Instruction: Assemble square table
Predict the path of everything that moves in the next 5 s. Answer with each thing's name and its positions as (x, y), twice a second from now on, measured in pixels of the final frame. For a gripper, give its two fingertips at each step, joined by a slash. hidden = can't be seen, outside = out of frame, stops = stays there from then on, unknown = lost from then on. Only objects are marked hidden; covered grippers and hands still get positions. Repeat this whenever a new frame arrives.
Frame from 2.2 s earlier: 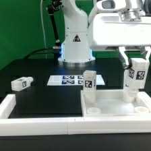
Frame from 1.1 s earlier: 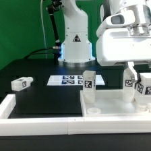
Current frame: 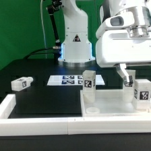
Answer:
white table leg with tags: (142, 96) (142, 96) (142, 96) (142, 96) (141, 96) (139, 96) (141, 97) (143, 97) (144, 97) (144, 97) (145, 97)
gripper: (131, 84)/outside (131, 84)/outside (131, 84)/outside (126, 87)/outside (123, 91)/(150, 87) (131, 90)/(144, 89) (134, 90)/(147, 91) (138, 89)/(145, 92) (136, 85)/(150, 90) (131, 86)/outside (133, 90)/outside

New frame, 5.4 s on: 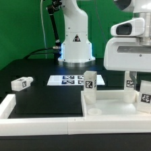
gripper: (139, 90)/outside (140, 90)/outside (147, 91)/(150, 95) (144, 88)/outside (140, 89)/outside (133, 93)/outside (135, 93)/outside (139, 94)/outside (138, 94)/(149, 95) (142, 93)/(147, 96) (141, 92)/(149, 98)

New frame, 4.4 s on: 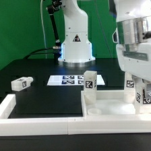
white table leg with tags: (144, 99) (144, 99) (144, 99) (144, 99) (144, 99) (143, 99) (143, 99) (143, 99) (141, 99) stops
gripper: (142, 93)/(147, 96) (141, 92)/(149, 98) (134, 93)/outside (133, 94)/outside (139, 94)/outside (138, 94)/outside (140, 93)/(147, 96) (143, 93)/(145, 97) (142, 92)/(141, 98) (135, 78)/(136, 85) (127, 70)/(128, 75)

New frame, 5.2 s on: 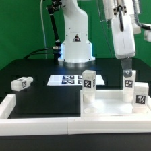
gripper: (127, 70)/(128, 75) (102, 61)/(104, 63) (83, 54)/(86, 54) (67, 62)/(77, 62) (43, 64)/(59, 63) (32, 66)/(53, 65) (13, 71)/(31, 70) (9, 76)/(26, 74) (7, 76)/(22, 76) (13, 80)/(27, 80) (14, 82)/(28, 82)

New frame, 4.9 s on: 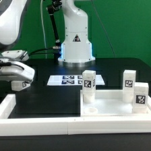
white table leg with tags: (22, 84) (22, 84) (22, 84) (25, 82) (33, 74) (40, 64) (46, 58) (66, 57) (80, 60) (85, 69) (89, 78)
gripper: (14, 81)/(28, 81) (15, 83)/(26, 83) (18, 83)/(24, 83) (18, 83)/(24, 83) (35, 64)/(42, 64) (33, 68)/(41, 68) (36, 56)/(45, 55) (47, 57)/(58, 57) (77, 54)/(89, 53) (80, 62)/(92, 62) (87, 77)/(99, 77)

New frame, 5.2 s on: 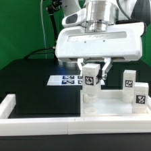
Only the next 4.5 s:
white table leg with tags: (91, 81) (91, 91) (91, 93) (91, 94) (93, 95) (93, 95) (93, 95) (93, 95) (92, 95) (88, 95)
gripper: (87, 78)/(99, 78) (87, 86)/(99, 87) (87, 89)/(99, 90) (86, 90)/(98, 91) (79, 90)/(106, 92) (79, 90)/(106, 92) (76, 83)/(104, 84) (78, 82)/(104, 84) (73, 83)/(99, 86) (75, 87)/(96, 90)

